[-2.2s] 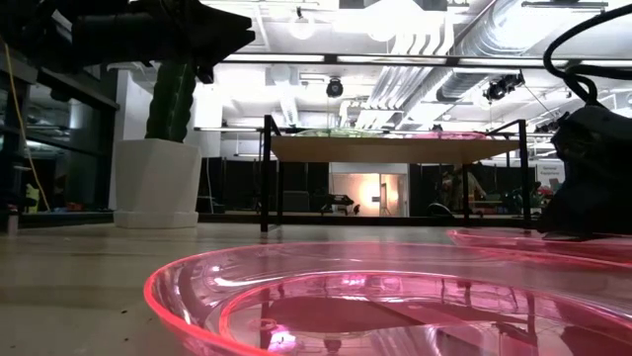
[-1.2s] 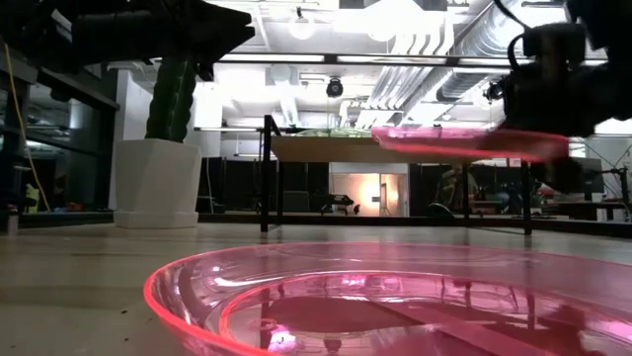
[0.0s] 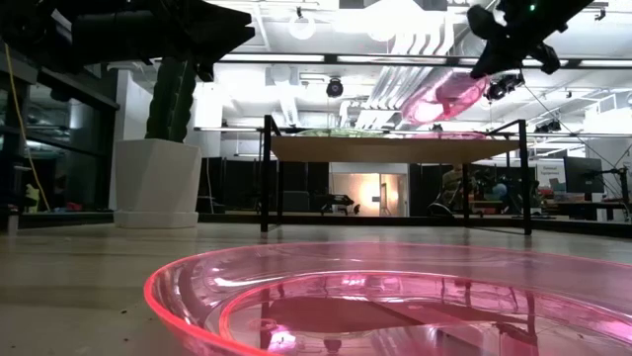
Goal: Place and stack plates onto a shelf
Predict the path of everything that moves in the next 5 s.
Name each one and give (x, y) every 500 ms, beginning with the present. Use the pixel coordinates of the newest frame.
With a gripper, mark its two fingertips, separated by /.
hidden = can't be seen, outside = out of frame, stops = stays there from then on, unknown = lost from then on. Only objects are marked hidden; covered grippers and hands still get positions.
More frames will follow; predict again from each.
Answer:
translucent pink plate: (444, 97) (444, 121) (440, 127) (439, 134) stops
robot's right gripper: (473, 77)/(473, 77) (466, 101)/(466, 101) (462, 112)/(462, 112) (455, 109)/(465, 112) (454, 90)/(461, 102) (443, 23)/(439, 41) (441, 16)/(437, 33) (458, 28)/(445, 52) outside outside outside

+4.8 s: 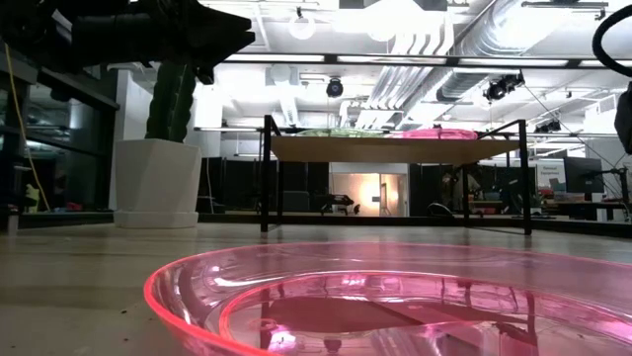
translucent green plate: hidden hidden hidden hidden (366, 73) (348, 101) (333, 125) (328, 128) stops
robot's right gripper: outside outside outside (593, 90)/(593, 90) (377, 61)/(377, 61) (380, 61)/(380, 61) (364, 111)/(364, 111) (357, 114)/(357, 114) (352, 113)/(352, 113) (351, 91)/(359, 102) (351, 56)/(353, 69)

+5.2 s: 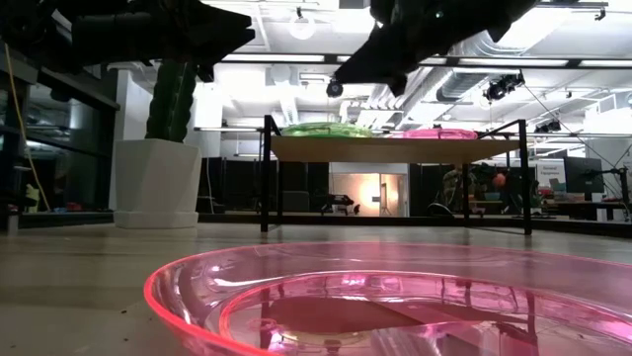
robot's left gripper: (257, 33)/(254, 23) (257, 34)/(254, 24) (257, 35)/(254, 25) (257, 40)/(254, 30) (257, 36)/(254, 26) (257, 37)/(254, 27) (257, 37)/(254, 28) (257, 37)/(254, 28) (257, 37)/(254, 28) (257, 36)/(254, 26) (240, 9)/outside
robot's right gripper: (338, 78)/(338, 79) (317, 118)/(317, 118) (325, 129)/(325, 129) (350, 126)/(350, 126) (406, 40)/(406, 40) (413, 23)/(413, 23) (413, 27)/(413, 27) stops

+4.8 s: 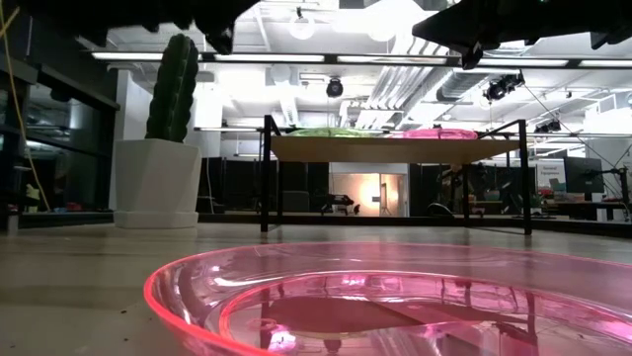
translucent pink plate: hidden hidden hidden hidden hidden hidden hidden (305, 49) (351, 61) (393, 85) (414, 109)
robot's left gripper: outside (127, 79)/(88, 52) outside outside outside outside (158, 82)/(158, 82) (284, 45)/(284, 45) (313, 48)/(313, 48) (357, 78)/(357, 78) (379, 106)/(379, 106)
robot's right gripper: (413, 31)/(413, 31) (413, 31)/(413, 31) (413, 34)/(413, 34) (413, 38)/(413, 38) (413, 39)/(413, 39) (413, 40)/(413, 40) (413, 42)/(413, 42) (413, 21)/(413, 21) outside stops

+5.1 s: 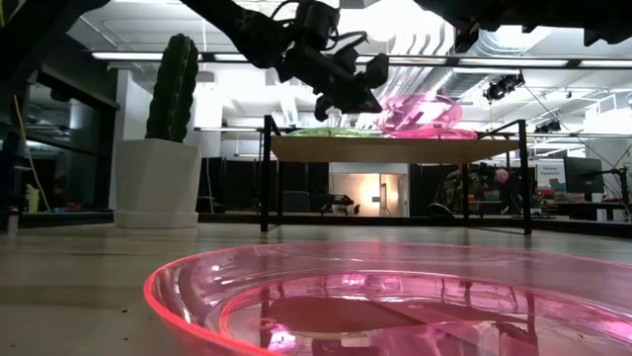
translucent pink plate: (419, 114) (427, 104) (431, 131) stops
robot's left gripper: (380, 109)/(380, 109) (385, 100)/(386, 100) (385, 100)/(390, 98) (375, 97)/(383, 94) (345, 73)/(350, 68) (268, 30)/(266, 21) (244, 5)/outside stops
robot's right gripper: outside outside outside outside/(416, 0) (416, 5)/(416, 5) (416, 1)/(416, 1) (416, 0)/(416, 0) (416, 6)/(416, 6) (406, 8)/(406, 8) (437, 69)/(437, 69) (456, 231)/(456, 231)

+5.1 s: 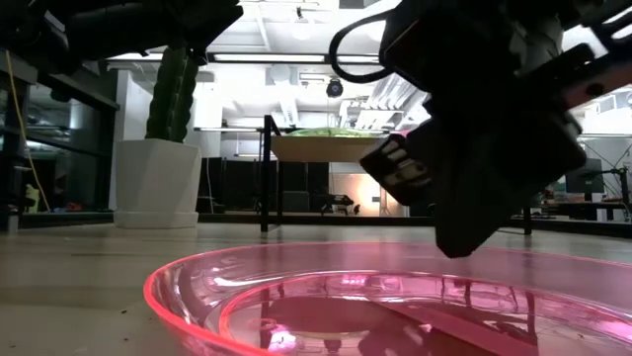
translucent pink plate: (419, 309) (428, 278) (434, 258) (436, 256) (439, 254) (439, 253) (439, 253) (438, 255) (434, 258) (428, 260) (427, 261)
robot's right gripper: (455, 241)/(455, 241) (445, 272)/(445, 272) (426, 215)/(426, 215) (446, 162)/(446, 162) (453, 161)/(453, 161) (441, 144)/(440, 152) (429, 195)/(434, 215) (406, 229)/(412, 248) (413, 250)/(414, 251) (406, 202)/(406, 202) (395, 196)/(395, 196)

